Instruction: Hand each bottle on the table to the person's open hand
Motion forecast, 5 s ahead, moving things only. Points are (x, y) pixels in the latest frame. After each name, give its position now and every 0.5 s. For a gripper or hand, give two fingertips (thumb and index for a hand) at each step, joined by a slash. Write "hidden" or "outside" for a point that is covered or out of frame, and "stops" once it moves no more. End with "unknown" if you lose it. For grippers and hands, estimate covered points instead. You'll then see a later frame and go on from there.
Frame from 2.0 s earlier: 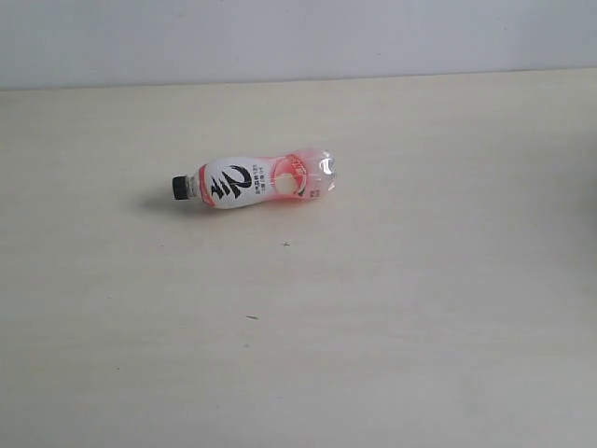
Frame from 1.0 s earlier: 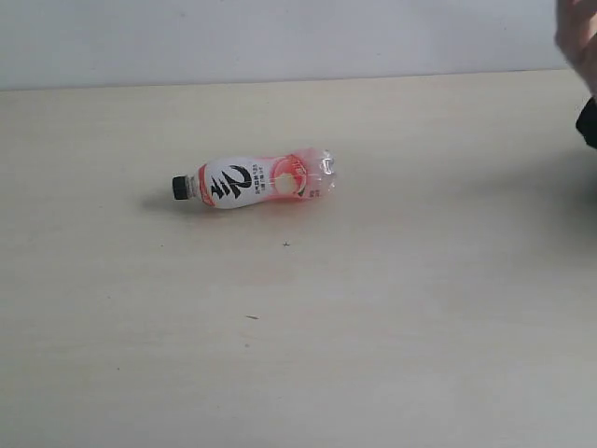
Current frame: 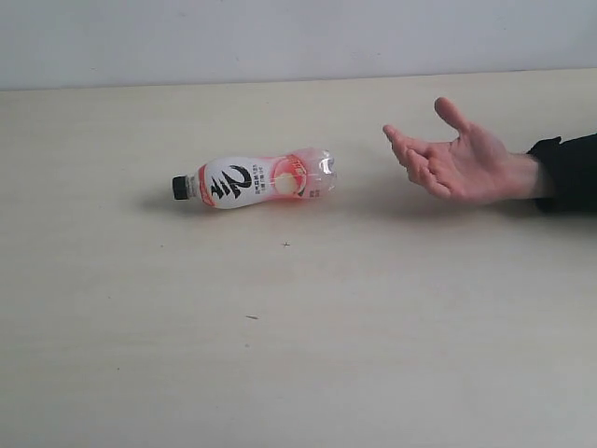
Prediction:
pink and white plastic bottle with black cap: (257, 179) (257, 179) (257, 179) (257, 179) (257, 179) (257, 179) (257, 179) (256, 172) (256, 139) (334, 123) (437, 136)
robot's left gripper: outside outside outside outside outside (263, 115)/(263, 129) (277, 123)/(280, 171) (273, 156)/(276, 202) (265, 175)/(265, 208) (354, 79)/(338, 128) (468, 104)/(422, 147)

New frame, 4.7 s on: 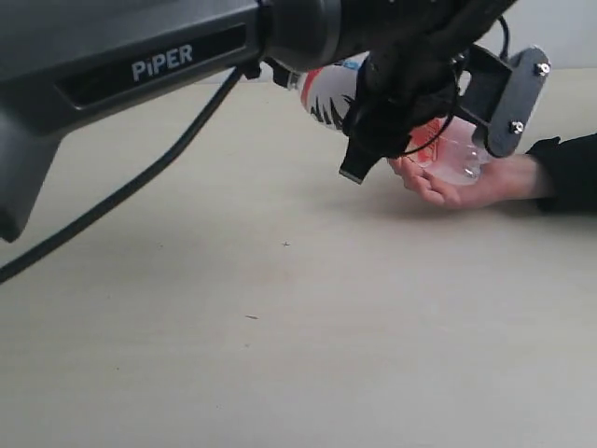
pink and white plastic bottle with black cap: (387, 121) (470, 146) (465, 173) (468, 183) (472, 191) (475, 194) (475, 192) (467, 172) (459, 147) hidden hidden
person's hand: (437, 103)/(380, 136) (437, 104)/(380, 138) (437, 105)/(381, 141) (440, 112)/(383, 147) (442, 119)/(386, 156) (445, 125)/(390, 166) (448, 131)/(386, 181) (455, 124)/(399, 174) (462, 113)/(420, 155) outside outside
robot's left gripper: (399, 95)/(373, 145) (518, 113)/(464, 150) (510, 151)/(458, 171) (515, 167)/(464, 187) (519, 169)/(470, 194) (518, 174)/(466, 204) (529, 159)/(449, 211) (487, 151)/(409, 201) (473, 54)/(417, 153) (405, 21)/(408, 30) outside/(298, 2)

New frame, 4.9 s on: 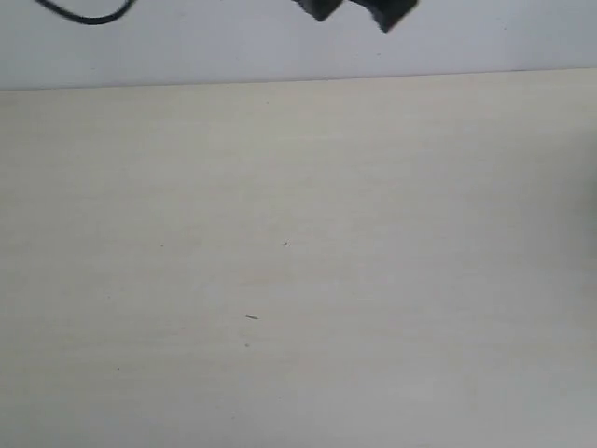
robot's left gripper: (340, 0)/(346, 5) (91, 44)/(96, 50) outside outside outside outside outside outside stops

